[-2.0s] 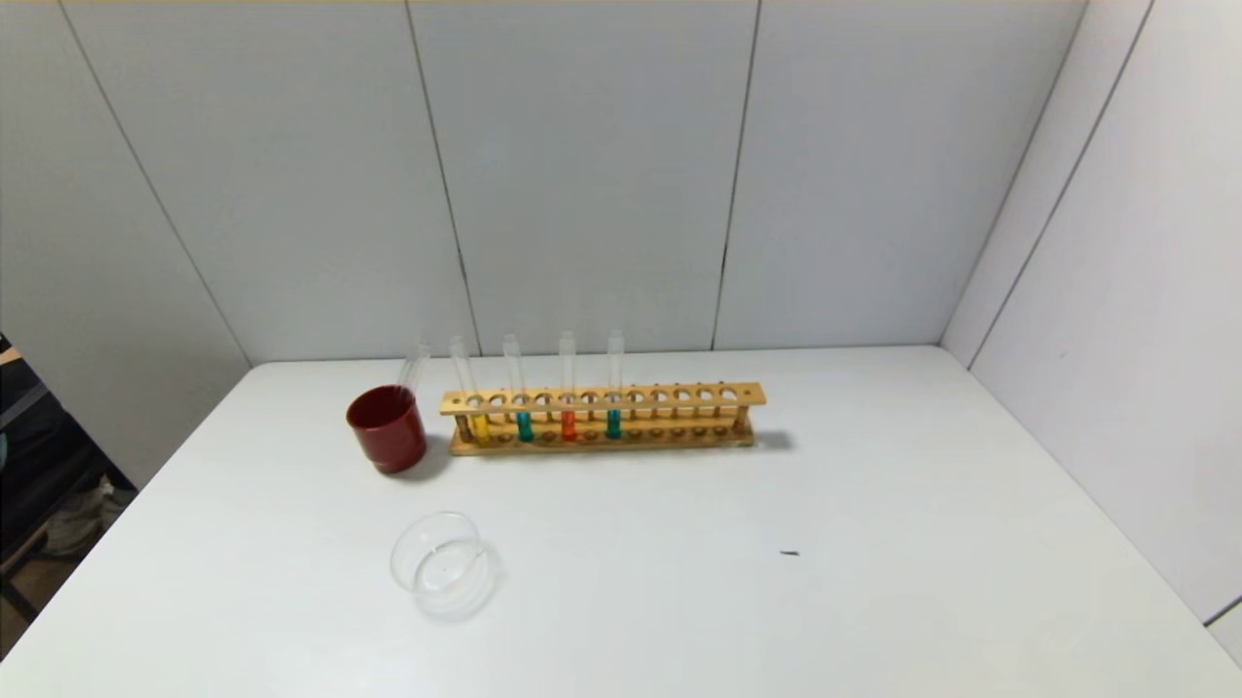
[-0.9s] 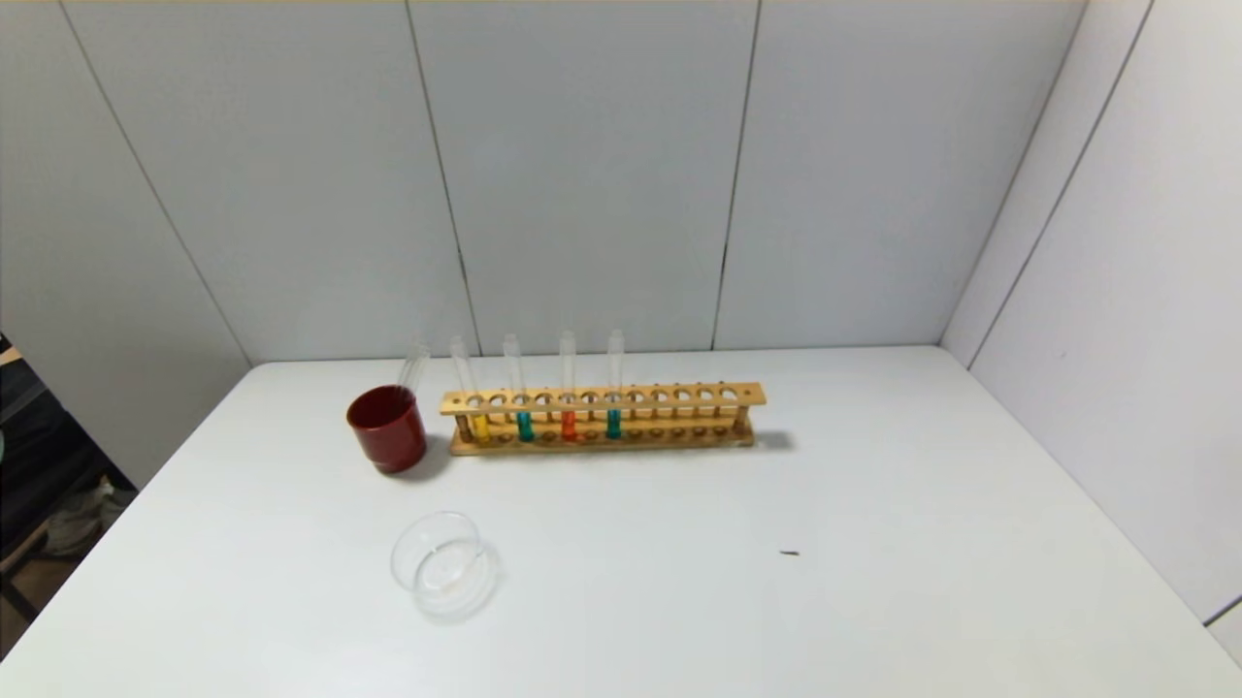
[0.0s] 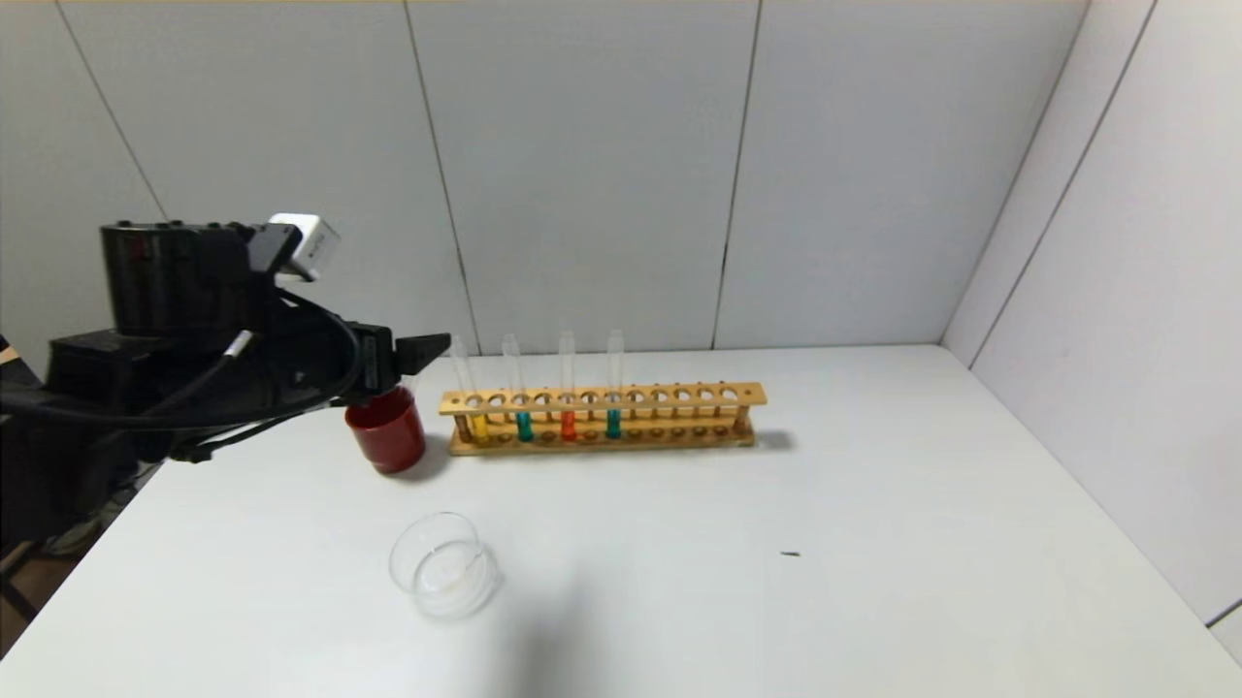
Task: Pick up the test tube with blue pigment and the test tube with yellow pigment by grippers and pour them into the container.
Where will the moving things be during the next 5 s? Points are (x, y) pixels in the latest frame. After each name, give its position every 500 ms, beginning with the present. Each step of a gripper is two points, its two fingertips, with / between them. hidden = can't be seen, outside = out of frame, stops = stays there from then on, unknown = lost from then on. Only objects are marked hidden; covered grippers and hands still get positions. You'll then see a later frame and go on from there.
test tube with yellow pigment: (470, 388) (470, 388) (470, 388) (470, 388) (470, 387) (470, 386) (465, 362) (421, 328) (342, 324) (347, 357) (351, 422)
robot's left gripper: (365, 333)/(448, 341) (415, 356)/(488, 358) (428, 366)/(497, 366) (433, 369)/(501, 369) (447, 370)/(492, 370) (469, 368)/(479, 368) (459, 333)/(470, 333) (418, 275)/(431, 276) (340, 304)/(354, 310) (372, 342)/(380, 356) (373, 432)/(375, 447)

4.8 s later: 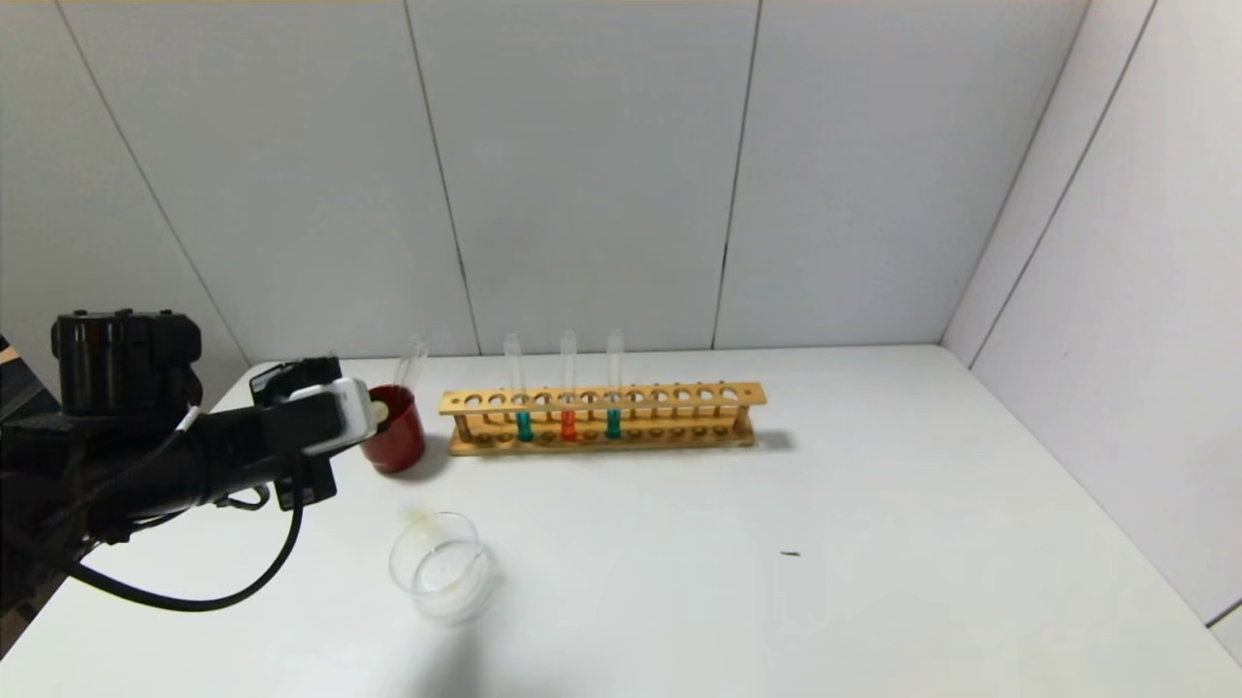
test tube with yellow pigment: (355, 403) (346, 448) (347, 446) (357, 448) (370, 449) (381, 450) (393, 451) (406, 450) (401, 440) (400, 442) (396, 429)
robot's left gripper: (378, 413)/(383, 428) (370, 454)/(370, 470) (370, 454)/(367, 469) (380, 469)/(375, 482) (391, 461)/(386, 474) (402, 462)/(395, 473) (423, 469)/(416, 479) (427, 466)/(419, 476) (421, 458)/(413, 468) (422, 463)/(414, 473) (419, 448)/(411, 457)

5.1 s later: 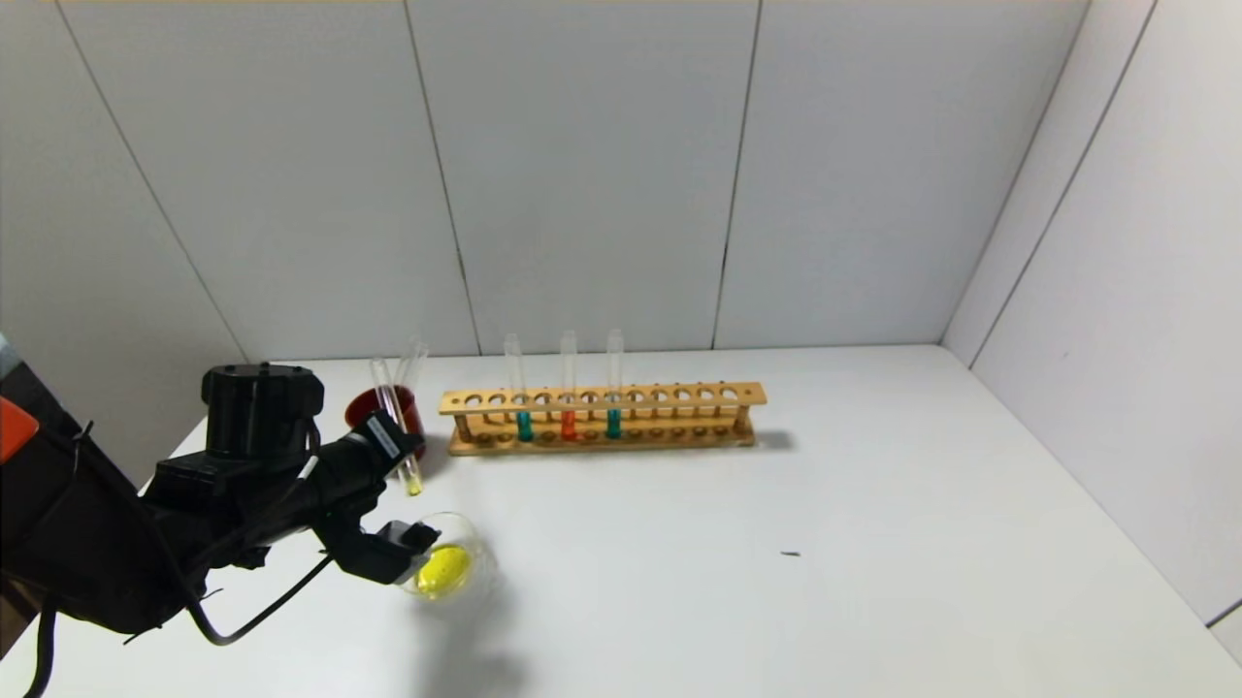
test tube with yellow pigment: (396, 427) (384, 423) (376, 421) (350, 369) (330, 325) (344, 333) (368, 354) (386, 387) (402, 404) stops
robot's left gripper: (419, 448)/(410, 457) (407, 446)/(398, 454) (403, 442)/(393, 451) (355, 382)/(353, 395) (331, 297)/(344, 307) (346, 299)/(359, 302) (371, 325)/(383, 328) (380, 358)/(392, 360) (360, 350)/(407, 361) (336, 298)/(413, 318) (413, 279)/(490, 310)

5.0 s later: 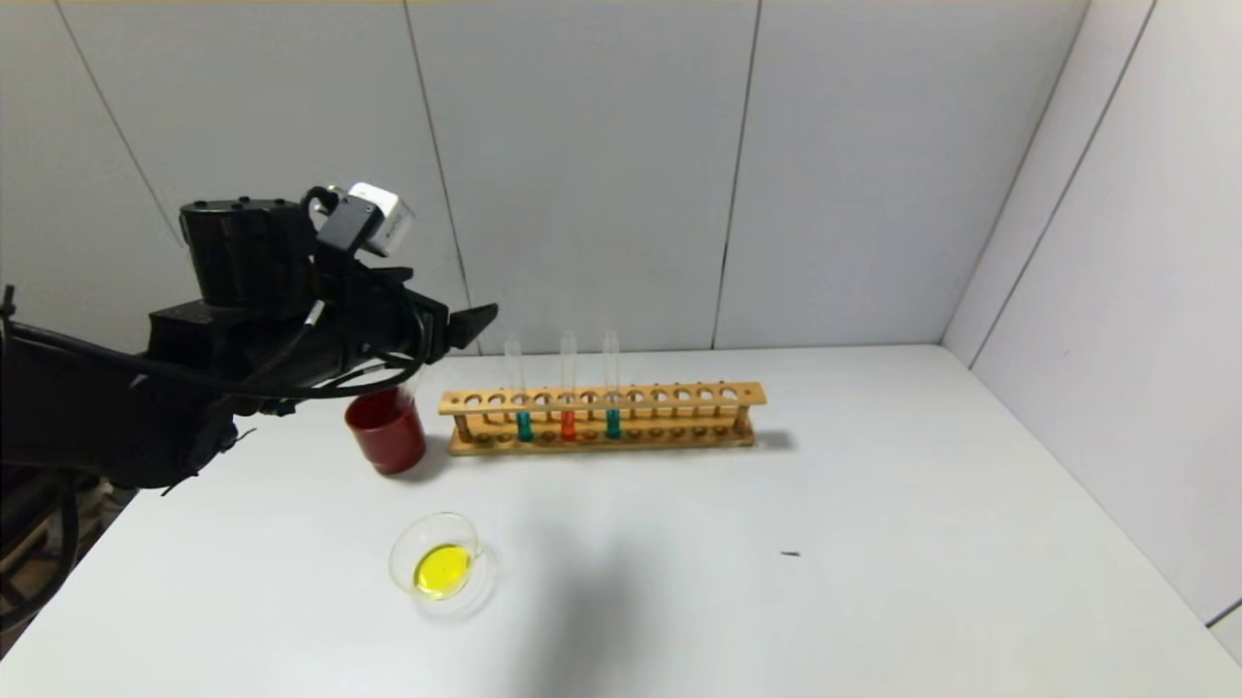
test tube with blue pigment: (518, 388) (518, 388) (518, 388) (518, 388) (516, 378) (501, 331) (461, 341) (398, 378) (359, 421) (337, 455) (338, 454)
robot's left gripper: (413, 279)/(490, 310) (457, 327)/(526, 358) (476, 341)/(540, 367) (504, 355)/(529, 365) (519, 362)/(528, 366) (501, 301)/(512, 306) (472, 296)/(483, 303) (418, 372)/(425, 386) (401, 421)/(404, 437) (372, 452)/(371, 468) (370, 456)/(367, 472)

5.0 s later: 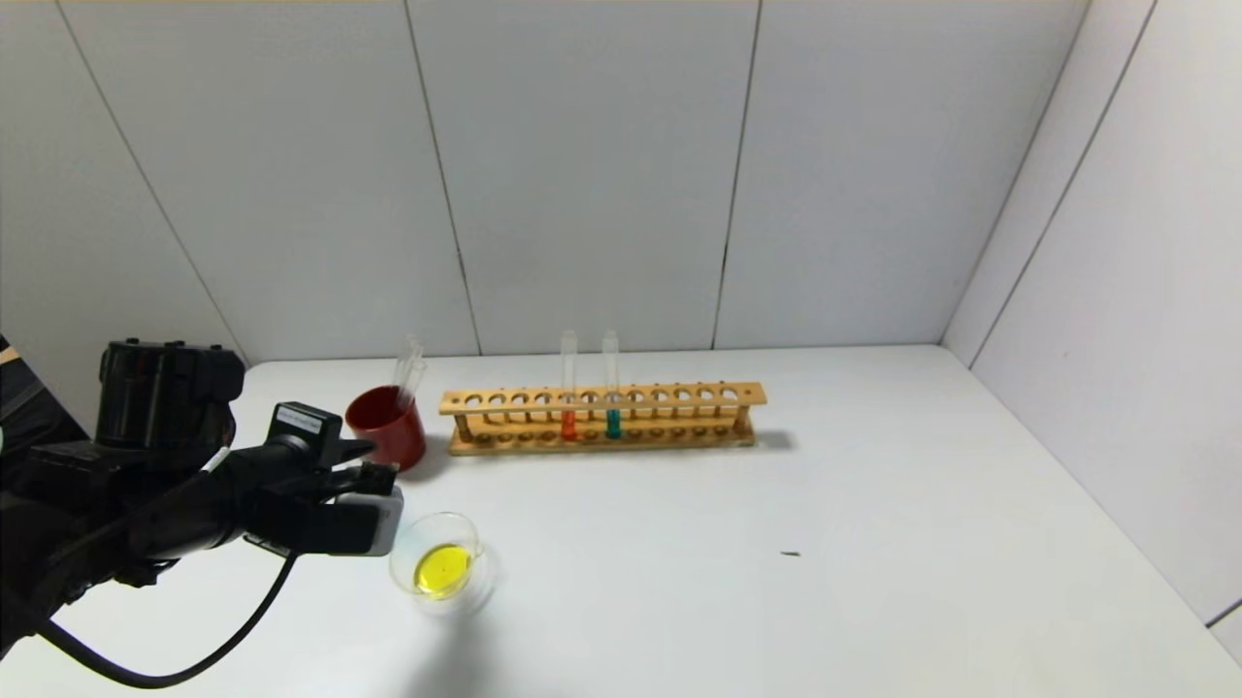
test tube with blue pigment: (338, 454) (344, 435) (354, 424) (364, 421) (374, 428) (378, 427) stops
robot's left gripper: (370, 456)/(367, 472) (378, 452)/(372, 466) (382, 446)/(375, 459) (390, 438)/(382, 449) (397, 446)/(389, 458) (403, 449)/(395, 460) stops

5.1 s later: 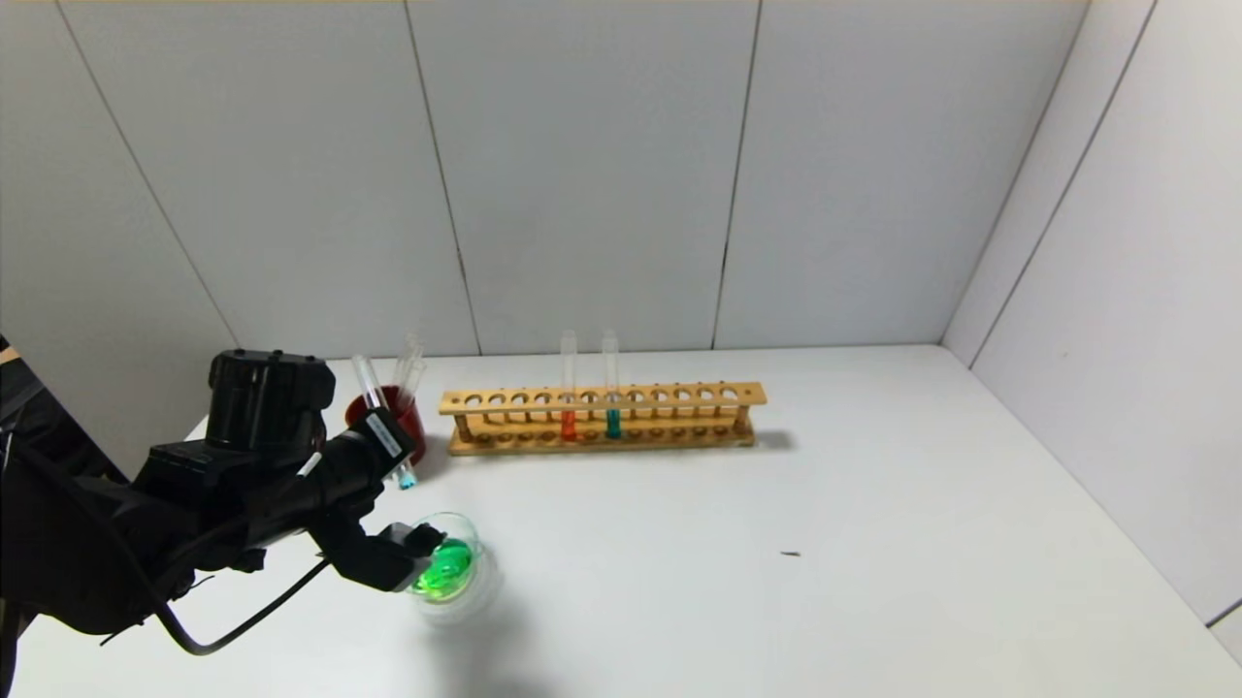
test tube with blue pigment: (384, 421) (380, 423) (367, 427) (369, 425) (364, 418) (343, 370) (340, 345) (355, 340) (371, 340) (387, 370) (388, 378)
robot's left gripper: (410, 451)/(400, 461) (408, 454)/(398, 463) (395, 458)/(384, 467) (397, 458)/(386, 467) (394, 455)/(383, 464) (374, 376)/(369, 389) (334, 308)/(344, 320) (340, 268)/(355, 272) (368, 314)/(381, 315) (377, 342)/(390, 343) (360, 345)/(405, 350)

